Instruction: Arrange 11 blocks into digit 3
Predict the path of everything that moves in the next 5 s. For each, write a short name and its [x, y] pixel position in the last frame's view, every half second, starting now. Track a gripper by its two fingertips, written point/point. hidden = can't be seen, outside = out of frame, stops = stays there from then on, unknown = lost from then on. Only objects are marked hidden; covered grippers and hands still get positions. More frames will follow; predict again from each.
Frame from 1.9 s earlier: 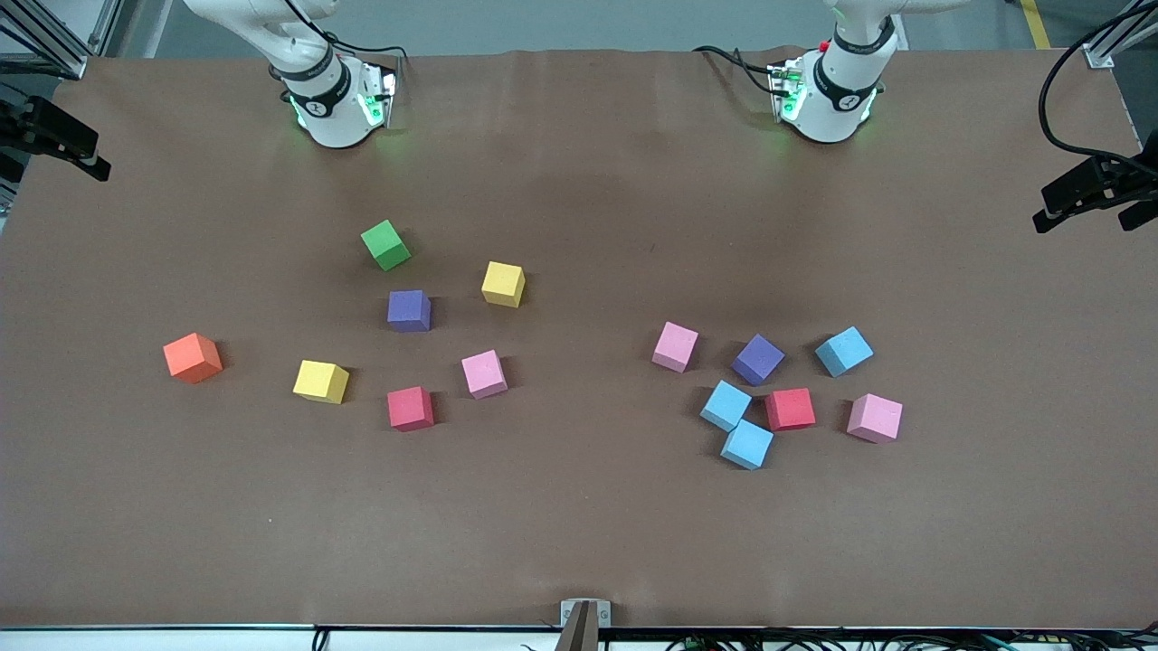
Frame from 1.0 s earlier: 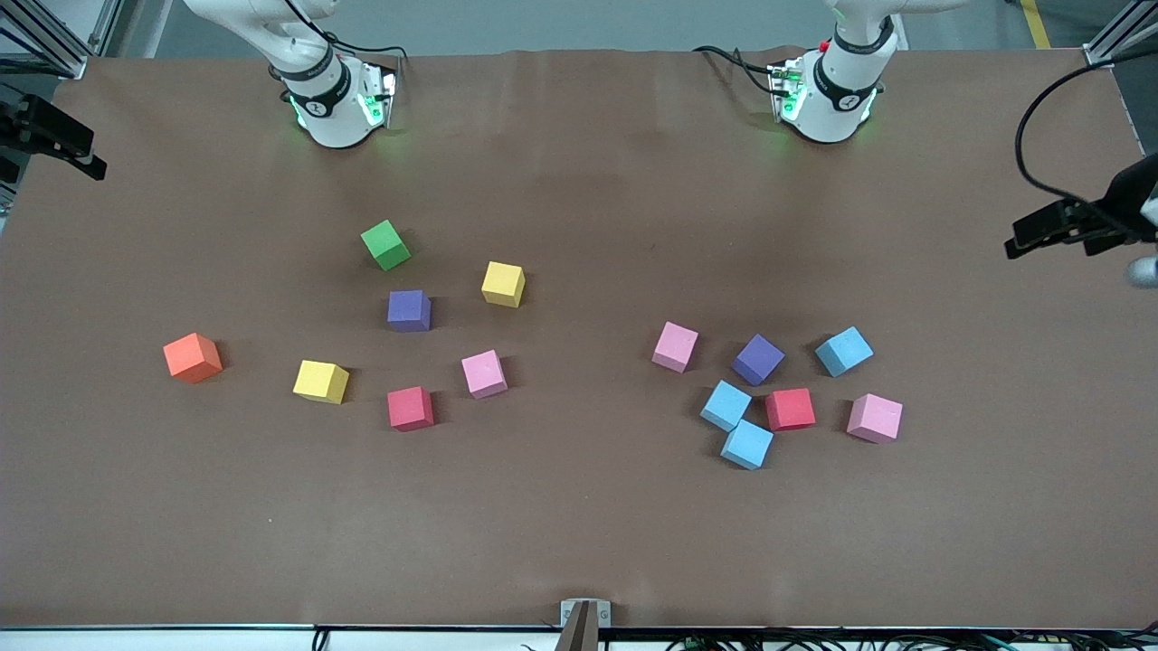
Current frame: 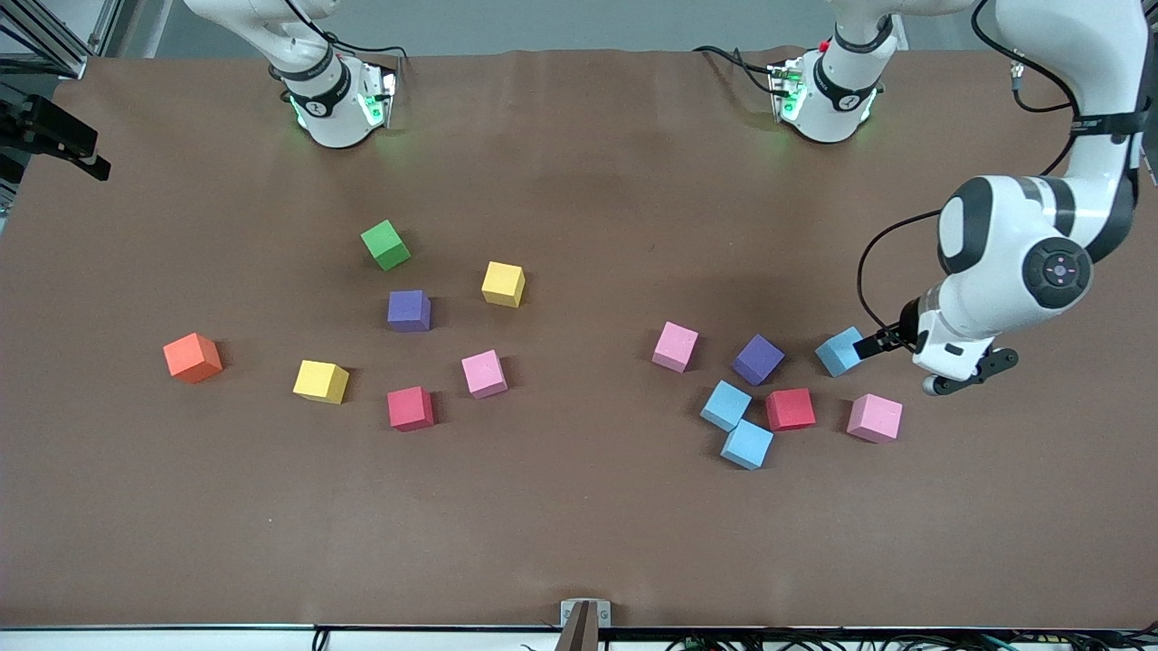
light blue block: [843, 351] [843, 351] [843, 351] [843, 351] [797, 317] [680, 258] [600, 248] [574, 242] stops
robot's left gripper: [862, 352]/[908, 331] [847, 353]/[889, 332] [835, 358]/[874, 336] [836, 356]/[861, 343] [796, 319]/[825, 309] [663, 245]/[694, 243] [581, 236]/[609, 236] [559, 238]/[587, 238] [552, 239]/[596, 239] [588, 293]/[638, 293] [642, 338]/[692, 348]
robot's right gripper: [26, 177]/[106, 174] [25, 177]/[105, 174] [25, 177]/[106, 174] [22, 176]/[103, 173] [18, 177]/[100, 174] [25, 186]/[105, 184] [37, 253]/[110, 256] [132, 288]/[201, 288] [272, 293]/[335, 298] [369, 303]/[426, 312] [427, 299]/[478, 304]

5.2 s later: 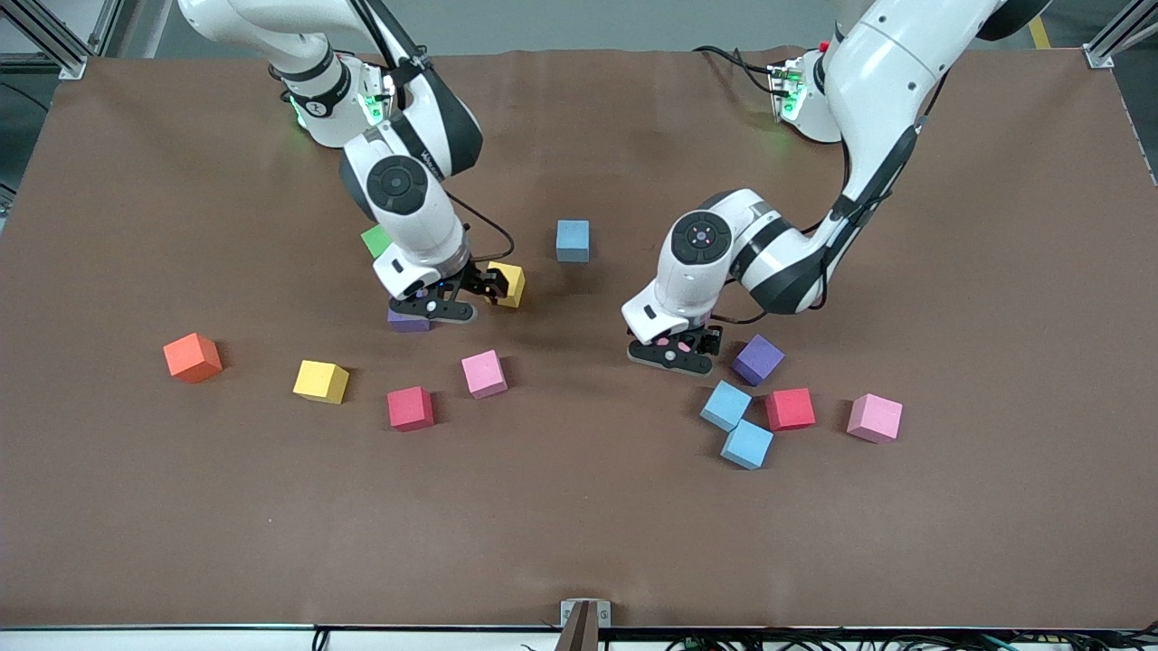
pink block: [675, 347] [675, 347] [675, 346] [666, 331] [644, 300] [636, 278] [628, 260] [620, 248] [608, 248] stops
yellow block: [503, 284] [503, 284] [503, 284] [503, 284] [503, 284] [499, 288] [488, 289] [479, 279] [474, 261] [492, 253] [510, 247]
robot's left gripper: [646, 344]/[695, 355] [650, 339]/[696, 352] [663, 349]/[691, 356] [653, 336]/[682, 332] [635, 303]/[655, 285] [636, 284]/[643, 261] [632, 265]/[633, 243] [622, 255]/[624, 233] [611, 256]/[612, 234] stops
robot's right gripper: [445, 294]/[494, 299] [472, 285]/[519, 290] [475, 283]/[522, 288] [474, 285]/[519, 291] [479, 281]/[521, 288] [484, 285]/[510, 293] [476, 283]/[493, 302] [470, 268]/[478, 292] [464, 248]/[468, 273] [487, 238]/[489, 263] [505, 234]/[507, 257]

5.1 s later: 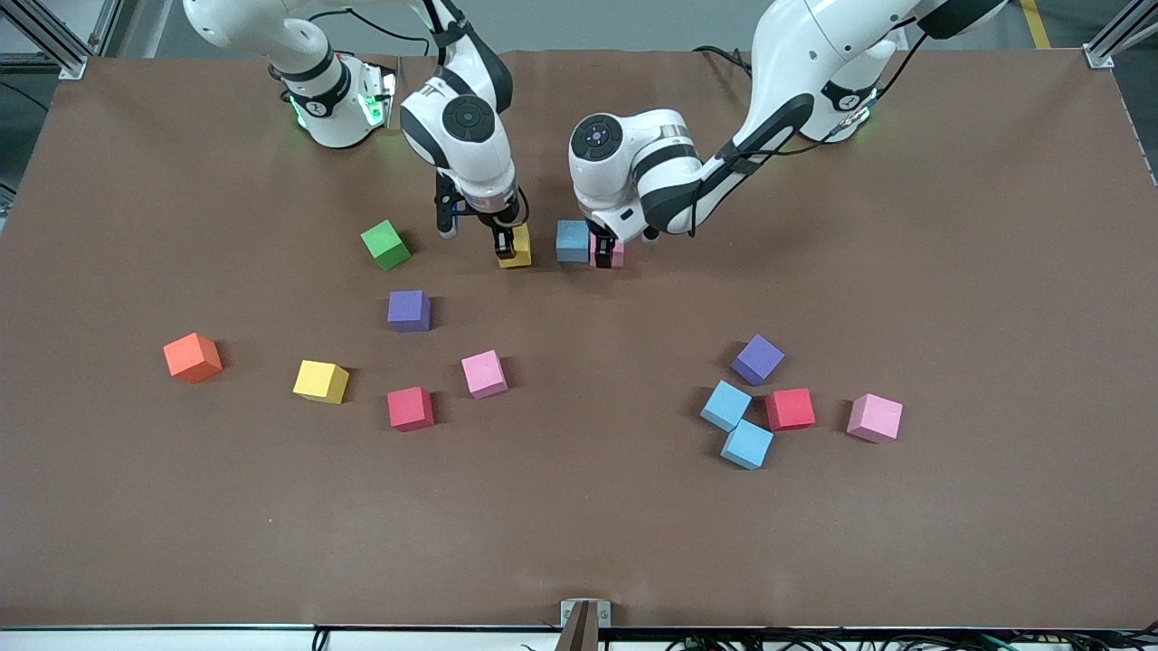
yellow block: [514, 246] [523, 242] [530, 242] stops
robot's left gripper: [607, 261]/[610, 223] [607, 268]/[611, 226] [625, 289]/[640, 246] [669, 331]/[705, 298] [704, 339]/[751, 320] [747, 355]/[789, 329] [752, 362]/[782, 325] [753, 368]/[783, 333] [751, 372]/[780, 337] [745, 374]/[776, 341] [745, 372]/[769, 346]
robot's right gripper: [508, 231]/[510, 255] [519, 228]/[521, 251] [526, 229]/[528, 252] [527, 230]/[528, 253] [531, 230]/[532, 253] [532, 230]/[533, 253] [534, 230]/[535, 253] [535, 229]/[536, 252] [535, 230]/[536, 252] [534, 220]/[537, 259] [531, 211]/[538, 252]

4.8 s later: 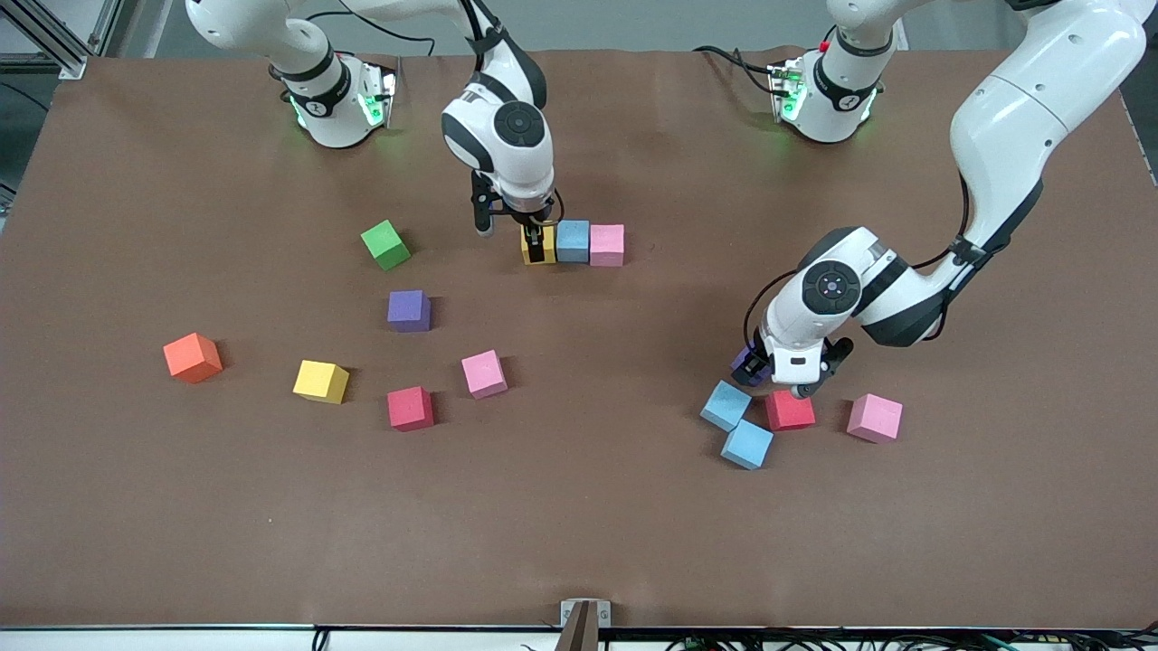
pink block: [485, 374] [485, 374] [485, 374] [485, 374] [485, 374] [485, 374] [485, 374] [486, 374] [490, 371] [502, 354] [520, 334]
robot's right gripper: [532, 217]/[537, 256] [525, 205]/[534, 248] [495, 230]/[514, 273] [474, 302]/[494, 347] [464, 343]/[478, 389] [471, 347]/[485, 392] [474, 352]/[487, 397] [474, 362]/[486, 389] [477, 363]/[494, 382] [491, 348]/[515, 357] [509, 326]/[535, 330]

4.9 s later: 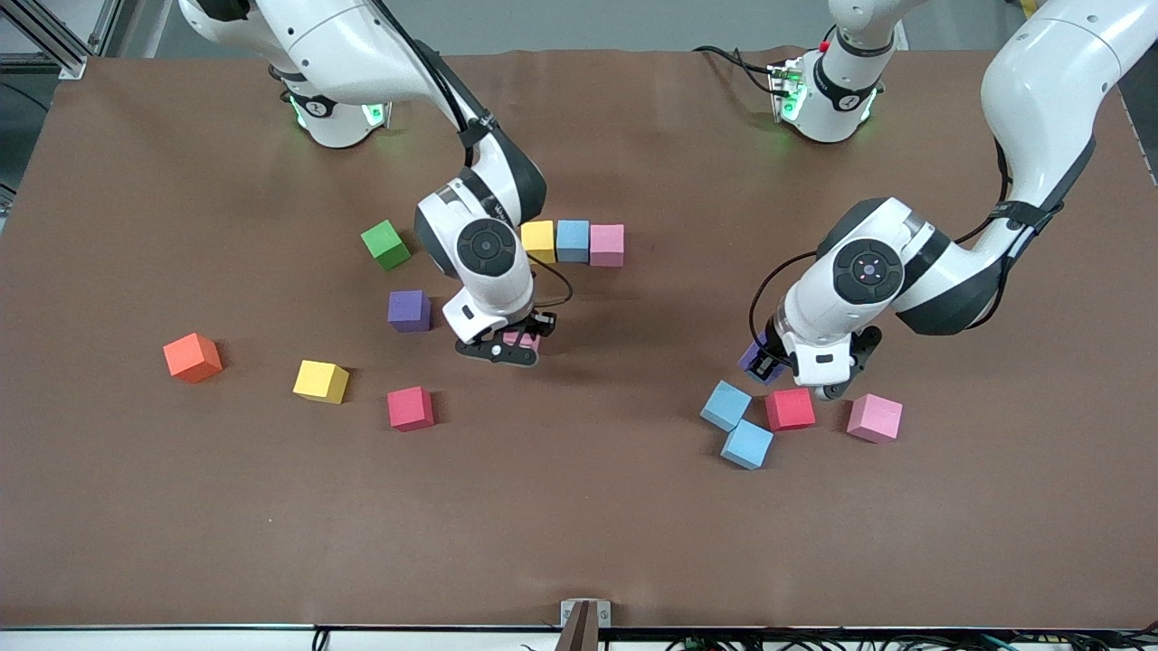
pink block: [519, 338] [524, 318] [530, 295] [535, 284] stops
robot's right gripper: [507, 330]/[533, 334] [508, 312]/[534, 314] [513, 295]/[539, 296] [519, 287]/[545, 287] [517, 284]/[542, 284] [520, 282]/[545, 281] stops

